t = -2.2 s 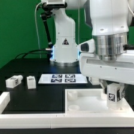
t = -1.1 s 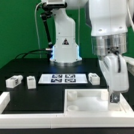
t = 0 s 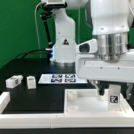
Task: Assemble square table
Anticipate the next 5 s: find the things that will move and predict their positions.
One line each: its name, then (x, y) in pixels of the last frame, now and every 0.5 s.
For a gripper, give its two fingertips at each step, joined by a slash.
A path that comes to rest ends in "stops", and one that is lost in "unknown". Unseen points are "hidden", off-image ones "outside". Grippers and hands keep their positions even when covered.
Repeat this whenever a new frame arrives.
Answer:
white table leg with tags: (114, 98) (110, 98) stops
white square tabletop: (92, 102) (89, 100) stops
gripper: (105, 95)/(124, 98) (105, 95)/(115, 98) (102, 95)/(112, 98) (100, 93)/(119, 98) (107, 80)/(129, 83) (106, 81)/(128, 84) (109, 75)/(130, 77) (107, 76)/(130, 77) (98, 78)/(119, 76) (98, 78)/(116, 76) (92, 78)/(109, 77)

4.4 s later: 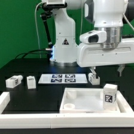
white table leg with tags: (94, 79) (94, 79) (94, 79) (94, 79) (94, 79) (94, 79) (94, 79) (95, 78) (91, 70) (85, 56) (80, 54)
gripper: (98, 78)/(116, 76) (95, 79)/(112, 77) (91, 76)/(107, 75) (92, 78)/(108, 77) (88, 79)/(104, 78) (90, 79)/(106, 79) (93, 79)/(102, 79) (94, 79)/(100, 79) (89, 70)/(97, 70) (84, 60)/(92, 59) (76, 50)/(85, 50)

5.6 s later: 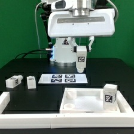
white table leg with tags: (81, 59) (71, 66) (69, 74) (68, 83) (68, 91) (70, 93) (70, 94) stops
gripper: (76, 52)/(86, 52) (64, 58)/(75, 58) (64, 58)/(74, 59) (54, 74)/(65, 75) (64, 81)/(75, 82) (65, 85)/(76, 86) (64, 86)/(78, 86) (59, 85)/(83, 87) (50, 86)/(73, 87) (55, 87)/(79, 85) (58, 93)/(81, 91)

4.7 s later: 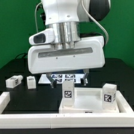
white table leg with tags: (109, 97) (110, 97) (113, 96) (114, 97) (115, 97) (115, 97) stops
white table leg with tags: (68, 95) (70, 94) (72, 94) (74, 96) (74, 97) (74, 97) (74, 97) (74, 97) (73, 98) (74, 98) (74, 98)
white square tabletop: (89, 101) (89, 101) (91, 100) (92, 101) (92, 101) stops
gripper: (57, 88)/(81, 86) (62, 93)/(79, 91) (67, 92)/(77, 92) (69, 93)/(75, 95) (70, 93)/(74, 97) (69, 92)/(86, 96) (62, 95)/(86, 94) (68, 95)/(82, 94) (67, 95)/(77, 96) (70, 94)/(73, 97) (69, 93)/(80, 98)

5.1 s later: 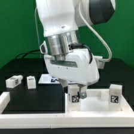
gripper: (68, 94)/(81, 98) (64, 96)/(86, 96) (66, 97)/(84, 96) (70, 96)/(79, 97) (75, 96)/(77, 99) (71, 95)/(81, 100) (64, 97)/(86, 97) (66, 97)/(82, 96) (69, 97)/(79, 97) (71, 95)/(75, 98) (74, 95)/(75, 99)

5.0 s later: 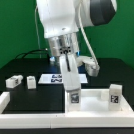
white table leg with tags: (75, 99) (74, 99) (73, 99) (74, 99) (73, 99) (72, 99) stops
gripper: (74, 95)/(75, 99) (75, 94)/(73, 100) (72, 93)/(82, 100) (65, 95)/(86, 97) (68, 95)/(78, 97) (66, 95)/(76, 97) (64, 95)/(79, 98) (62, 94)/(82, 98) (65, 87)/(85, 90) (68, 85)/(86, 89) (80, 79)/(94, 84)

